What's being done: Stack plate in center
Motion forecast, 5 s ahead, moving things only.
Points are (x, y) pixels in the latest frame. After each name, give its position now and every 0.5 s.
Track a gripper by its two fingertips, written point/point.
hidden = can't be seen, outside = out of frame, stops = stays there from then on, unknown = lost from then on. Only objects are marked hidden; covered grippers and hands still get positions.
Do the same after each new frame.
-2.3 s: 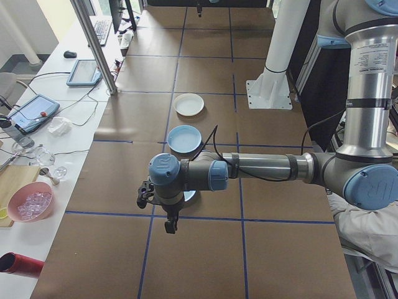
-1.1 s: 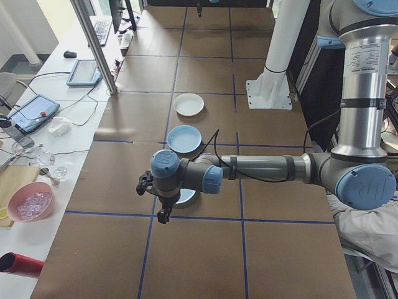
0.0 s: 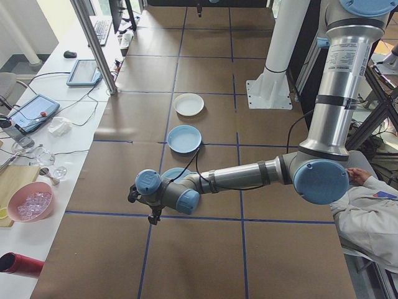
light blue plate: (179, 186) (179, 186) (179, 186) (179, 185) (179, 184) (185, 175) (182, 159) (179, 141) (183, 136) stops
left gripper: (152, 225)/(155, 221) (157, 221)/(159, 216) (162, 217)/(164, 211) (166, 212)/(168, 207) (167, 208)/(169, 205) (174, 202)/(175, 199) (170, 183)/(171, 180) (166, 163)/(167, 161) (169, 154)/(170, 151) stops

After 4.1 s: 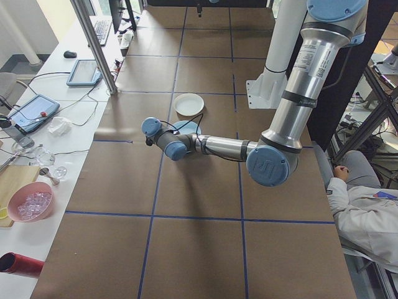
cream plate: (188, 104) (188, 104) (188, 104) (188, 104) (188, 104) (188, 104) (189, 104) (189, 104) (189, 100) (188, 103) (186, 115)
left gripper: (170, 152)/(171, 149) (170, 154)/(171, 150) (169, 155)/(171, 151) (171, 151)/(173, 146) (175, 139)/(176, 134) (178, 127)/(180, 122) (181, 118)/(183, 114) (183, 117)/(184, 114) (183, 113)/(184, 111) (182, 118)/(182, 115) (178, 131)/(179, 128)

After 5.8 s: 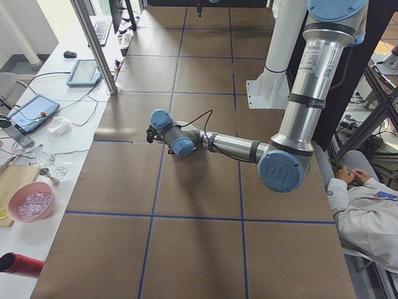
left gripper: (172, 153)/(173, 150) (173, 154)/(174, 150) (173, 154)/(175, 151) (173, 154)/(175, 150) (171, 157)/(173, 153) (167, 162)/(169, 158) (163, 168)/(166, 164) (159, 198)/(161, 194) (165, 212)/(166, 208) (172, 225)/(173, 221) (175, 232)/(175, 228)

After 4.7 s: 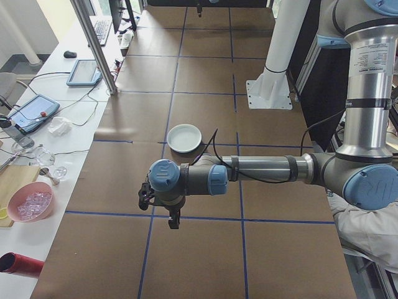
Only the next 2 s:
left gripper: (174, 229)/(175, 226) (175, 234)/(176, 230) (176, 238)/(177, 234) (178, 242)/(179, 239) (180, 245)/(181, 242)

